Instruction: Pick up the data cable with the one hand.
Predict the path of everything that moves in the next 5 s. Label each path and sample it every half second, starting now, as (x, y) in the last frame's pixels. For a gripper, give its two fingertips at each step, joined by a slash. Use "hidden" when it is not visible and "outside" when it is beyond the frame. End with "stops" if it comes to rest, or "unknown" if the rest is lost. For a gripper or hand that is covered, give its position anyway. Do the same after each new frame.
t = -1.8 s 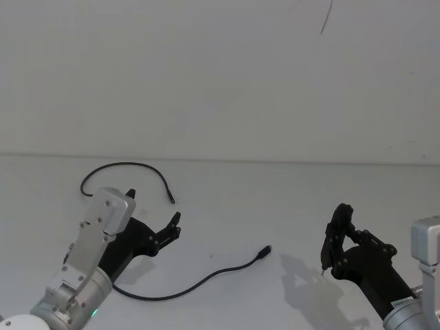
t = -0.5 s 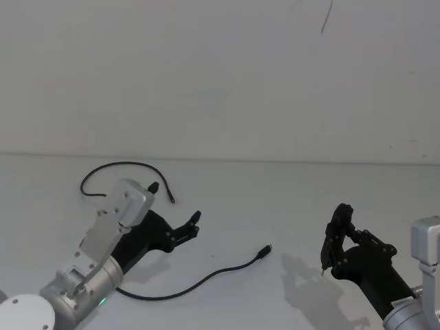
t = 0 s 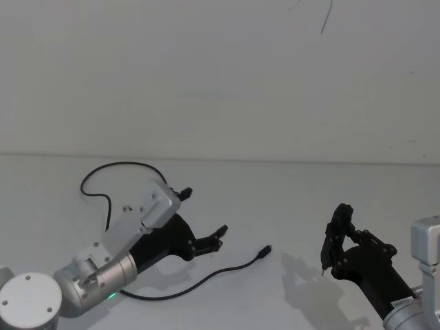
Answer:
left gripper: (190, 189)/(226, 226) (223, 220)/(247, 267) (222, 238)/(243, 286) (221, 255)/(239, 304) (218, 253)/(238, 299) (215, 251)/(237, 294) (213, 250)/(236, 289) (216, 257)/(234, 287) (218, 264)/(232, 284) (221, 270)/(229, 282) (224, 274)/(227, 278)

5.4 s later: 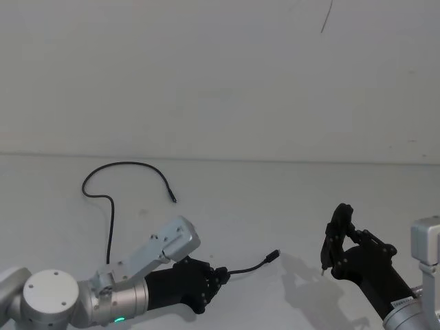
black data cable: (153, 234) (150, 233) (146, 233) stops
black voltage tester pen: (335, 235) (335, 235) (335, 235) (335, 233) (336, 227) (333, 223) (328, 225) (325, 223) (321, 221) (318, 219) (315, 219)
left gripper: (227, 271)/(229, 276) (215, 273)/(217, 279) (204, 275)/(205, 282) (197, 276)/(197, 283) stops
right gripper: (331, 226)/(347, 221) (331, 226)/(347, 221) (331, 226)/(347, 221) (331, 224)/(348, 219) (333, 217)/(349, 213) (333, 212)/(346, 209) (329, 213)/(339, 209) (327, 211)/(337, 206) (325, 209)/(334, 205) (321, 208)/(331, 204) (318, 207)/(327, 203)

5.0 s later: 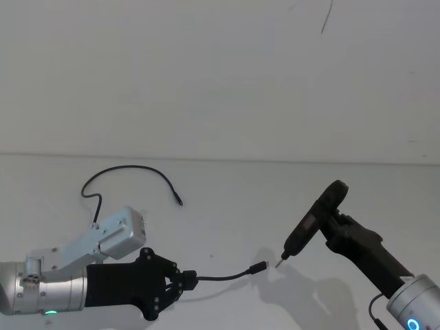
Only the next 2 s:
black voltage tester pen: (315, 219) (313, 219) (310, 220) (307, 220) (305, 220)
right gripper: (318, 207)/(327, 203) (315, 208)/(325, 204) (312, 210)/(323, 205) (309, 210)/(320, 206) (307, 210)/(318, 206)

